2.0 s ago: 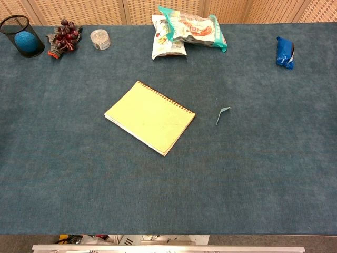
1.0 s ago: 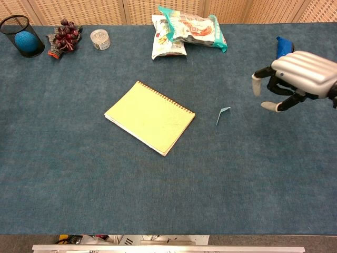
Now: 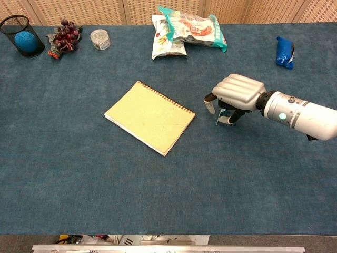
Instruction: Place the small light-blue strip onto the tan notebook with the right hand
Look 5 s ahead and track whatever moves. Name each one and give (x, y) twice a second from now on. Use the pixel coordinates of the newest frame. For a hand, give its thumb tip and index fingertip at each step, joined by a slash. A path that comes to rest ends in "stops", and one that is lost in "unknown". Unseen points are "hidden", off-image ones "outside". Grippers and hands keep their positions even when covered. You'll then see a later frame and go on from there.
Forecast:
small light-blue strip: (222, 113) (218, 115) (210, 113) (190, 111) (162, 118) (141, 123) (141, 124) (141, 124) (144, 122) (150, 121) (150, 121)
right robot hand: (219, 119)/(213, 113) (217, 118)/(214, 115) (208, 115)/(207, 113) (188, 111)/(187, 108) (159, 113)/(158, 109) (144, 112)/(139, 107) (158, 103)/(149, 110) (156, 104)/(148, 115) (162, 112)/(155, 124) (163, 115)/(157, 127) (161, 110)/(155, 123)

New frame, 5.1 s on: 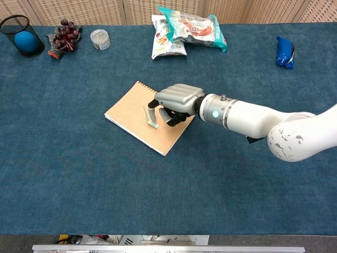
right robot hand: (161, 110)/(154, 122) (157, 115)/(151, 127) (157, 116)/(151, 128) (160, 116)/(155, 128) (163, 114)/(157, 126) (162, 112)/(156, 124) (162, 113)/(156, 126) (164, 113)/(158, 125) (162, 110)/(157, 122) (162, 113)/(156, 124) (196, 87)/(188, 91)

